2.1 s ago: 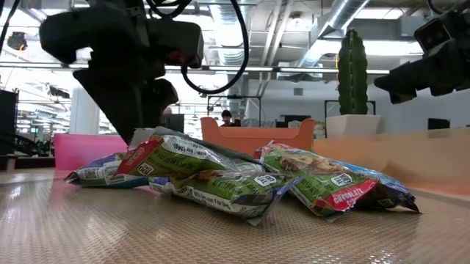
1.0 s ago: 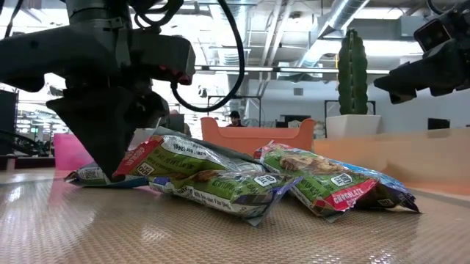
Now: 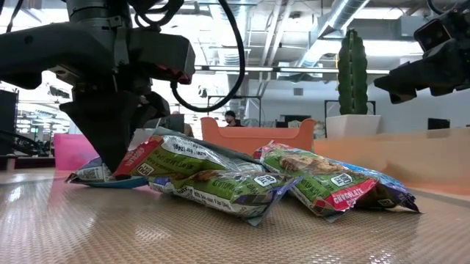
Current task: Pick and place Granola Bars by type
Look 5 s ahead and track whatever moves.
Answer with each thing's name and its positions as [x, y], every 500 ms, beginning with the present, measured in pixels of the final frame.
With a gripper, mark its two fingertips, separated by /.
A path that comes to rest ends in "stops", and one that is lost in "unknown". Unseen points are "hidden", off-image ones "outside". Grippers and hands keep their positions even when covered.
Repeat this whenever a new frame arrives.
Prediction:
green and purple granola bar: [113, 171] [169, 110] [224, 50] [233, 50] [236, 54] [240, 90] [240, 117] [238, 124] hidden hidden hidden
robot's left gripper: [126, 179]/[124, 179] [164, 128]/[162, 128] [223, 59]/[223, 58] [233, 57]/[234, 56] [237, 57]/[238, 56] [248, 96]/[249, 96] [245, 115]/[246, 114] [238, 119]/[244, 117] [245, 113]/[252, 111] [264, 88]/[269, 87] [252, 92]/[246, 90]

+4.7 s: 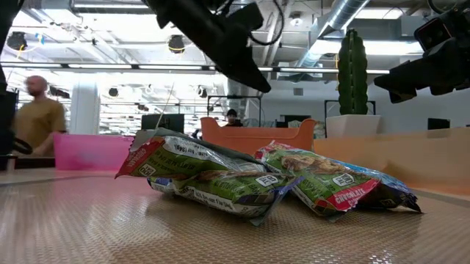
blue and orange granola bar: hidden hidden hidden hidden hidden hidden hidden [258, 79] [277, 47] [298, 39] [313, 62]
robot's left gripper: [268, 91]/[270, 90] [223, 107]/[209, 107] [210, 132]/[194, 138] [207, 148]/[180, 160] [209, 171]/[181, 186] [194, 182]/[182, 188] [195, 180]/[190, 183] [229, 131]/[226, 133] [285, 47]/[285, 46] [289, 33]/[290, 32] [296, 43]/[298, 41]

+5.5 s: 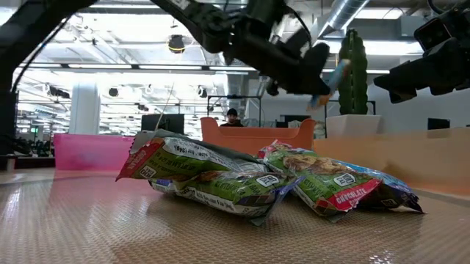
blue and orange granola bar: [329, 85] [340, 100] [349, 110] [352, 111] hidden hidden hidden hidden hidden hidden hidden
robot's left gripper: [327, 91]/[329, 90] [340, 118]/[342, 118] [350, 116]/[353, 115] [353, 117]/[357, 116] [348, 121]/[356, 119] [349, 116]/[357, 115] [288, 121]/[292, 122] [235, 128]/[227, 131] [223, 120]/[214, 124] [216, 118]/[201, 123] [213, 109]/[196, 118]

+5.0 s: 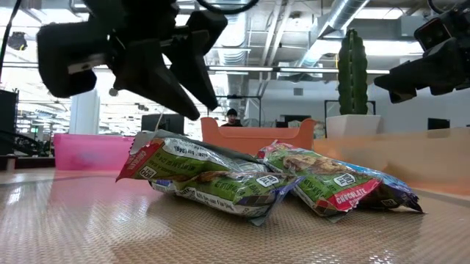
green and purple granola bar: [228, 193] [228, 193] [228, 193] [228, 193] [228, 193] [223, 194] [218, 196] [217, 194] [214, 180] [209, 152] [183, 147]
green and red granola bar: [189, 161] [189, 161] [189, 161] [189, 161] [189, 161] [189, 163] [188, 165] [190, 163] [195, 151] [205, 133] [197, 149]
green and red chocolate chip granola bar: [319, 180] [319, 180] [319, 180] [319, 180] [319, 180] [319, 180] [319, 180] [318, 180] [315, 179] [311, 177] [306, 178]
blue and dark purple granola bar: [370, 186] [370, 186] [370, 186] [370, 186] [370, 186] [370, 186] [370, 186] [369, 186] [363, 185] [353, 184] [352, 184]
robot's left gripper: [215, 107]/[199, 116] [191, 121]/[169, 133] [188, 119]/[165, 132] [182, 125]/[158, 138] [179, 136]/[150, 155] [209, 153]/[184, 171] [209, 159]/[167, 186] [203, 171]/[164, 192] [187, 181]/[175, 187] [193, 135]/[183, 140] [182, 107]/[176, 111]

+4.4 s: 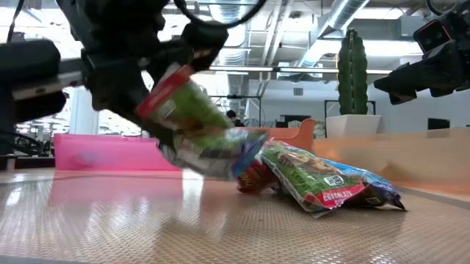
green and purple granola bar: [213, 153] [187, 148] [161, 143] [166, 141] [192, 130] [229, 104] [244, 94] [248, 105] hidden hidden hidden
green and red granola bar: [206, 131] [198, 147] [191, 163] [182, 172] [176, 177] stops
green and red chocolate chip granola bar: [311, 177] [306, 178] [301, 179] [298, 180] stops
robot's left gripper: [192, 142]/[182, 148] [186, 107]/[179, 111] [148, 122]/[141, 125] [138, 127]/[132, 130] [173, 120]/[170, 123] [209, 96]/[211, 99] [234, 86]/[237, 87] [237, 100]/[240, 100] [239, 129]/[242, 129] [241, 136]/[244, 136] [241, 136]/[244, 136]

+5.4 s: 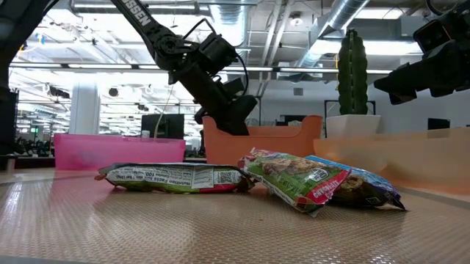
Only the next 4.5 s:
dark orange plastic bin: [262, 144] [272, 144] stops
robot's left gripper: [241, 136]/[247, 136] [253, 119]/[261, 120] [264, 97]/[270, 100] [292, 84]/[293, 87] [258, 96]/[237, 101] [189, 144]/[165, 145] [185, 164]/[175, 164] [176, 187]/[164, 187] [181, 186]/[173, 188] [176, 187]/[174, 187]

